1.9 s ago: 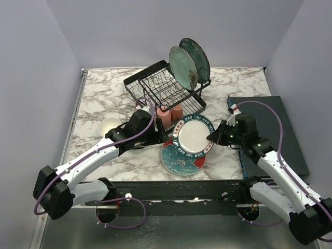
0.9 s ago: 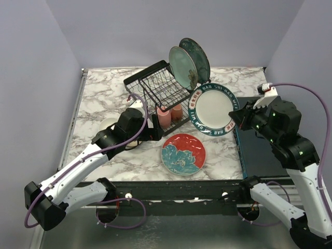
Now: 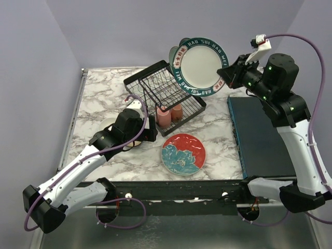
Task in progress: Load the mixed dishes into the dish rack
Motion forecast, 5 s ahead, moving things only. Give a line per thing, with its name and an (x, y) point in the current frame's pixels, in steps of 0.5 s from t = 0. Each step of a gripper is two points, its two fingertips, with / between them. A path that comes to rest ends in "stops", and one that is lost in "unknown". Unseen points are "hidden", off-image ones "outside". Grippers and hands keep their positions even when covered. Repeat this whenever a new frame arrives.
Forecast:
white plate with green lettered rim: (200, 67) (175, 64) (163, 67) (165, 61) (163, 63) (164, 65) (164, 67) (164, 67) (167, 70) (169, 74) (170, 75)
robot's right gripper: (218, 70)/(219, 70) (193, 66)/(194, 65) (179, 66)/(179, 66) (179, 59)/(179, 58) (177, 60)/(177, 60) (177, 61)/(177, 61) (176, 64)/(176, 64) (176, 66)/(176, 65) (178, 70)/(178, 70) (181, 77)/(182, 77) (177, 83)/(184, 80)

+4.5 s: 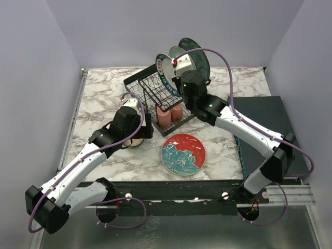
robot's left gripper: (134, 128)/(152, 129) (134, 128)/(152, 129) (134, 129)/(152, 129) (134, 129)/(152, 129) (136, 130)/(154, 130) (145, 138)/(162, 138) (153, 152)/(170, 152) (155, 157)/(169, 155) (160, 158)/(166, 157) (162, 156)/(164, 156) (163, 156)/(164, 155)
robot's right gripper: (181, 77)/(182, 77) (176, 84)/(184, 80) (176, 83)/(189, 77) (186, 85)/(201, 79) (201, 101)/(217, 97) (205, 124)/(220, 121) (200, 145)/(213, 144) (198, 154)/(210, 156) (198, 155)/(210, 157) (198, 156)/(210, 159) (198, 159)/(209, 162)

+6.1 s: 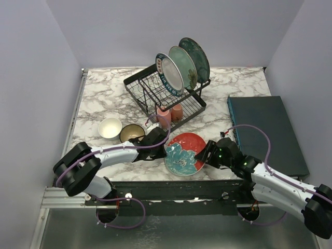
red plate with teal flower: (186, 154) (188, 154) (190, 154) (195, 152) (203, 142) (208, 130) (211, 115) (199, 96) (188, 80) (175, 73) (157, 72)
robot's left gripper: (165, 156)/(166, 156) (167, 155)/(168, 155) (169, 155)/(169, 155) (163, 159)/(169, 158) (157, 149)/(169, 149) (149, 143)/(163, 143) (143, 138)/(158, 139) (140, 137)/(155, 138) stops
robot's right gripper: (196, 156)/(204, 160) (197, 155)/(200, 157) (202, 157)/(202, 157) (207, 155)/(208, 155) (215, 143)/(215, 143) (222, 133)/(223, 133) (225, 116)/(225, 116) (214, 96)/(215, 96) (204, 80)/(205, 80) (191, 71)/(191, 71) (172, 69)/(173, 69)

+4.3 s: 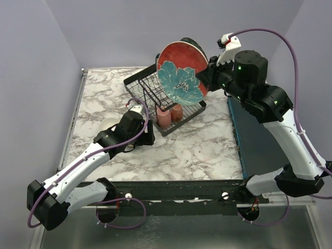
red plate with teal flower: (183, 74) (165, 73) (155, 66) (149, 66) (148, 65) (151, 67) (153, 68) (152, 70) (152, 75) (153, 76) (155, 77)
robot's right gripper: (198, 74)/(199, 73) (180, 71)/(181, 70) (169, 64)/(170, 63) (161, 65)/(162, 64) (162, 63)/(163, 62) (166, 66)/(166, 65) (165, 66)/(165, 66) (164, 68)/(165, 68) (164, 73)/(165, 73) (164, 75)/(164, 74) (165, 78)/(166, 78)

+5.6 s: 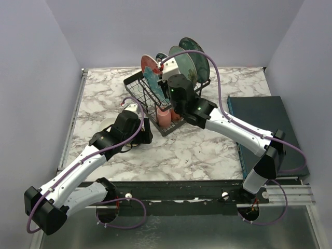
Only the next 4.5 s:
robot's left gripper: (136, 135)/(152, 135) (136, 135)/(152, 135) (136, 135)/(152, 135) (134, 135)/(152, 134) (130, 134)/(149, 133) (127, 133)/(146, 132) stops
robot's right gripper: (164, 81)/(167, 79) (158, 84)/(169, 80) (159, 82)/(171, 77) (163, 85)/(176, 80) (178, 104)/(190, 100) (182, 124)/(193, 122) (175, 131)/(185, 132) (172, 130)/(181, 133) (169, 125)/(176, 129) (170, 126)/(174, 129)

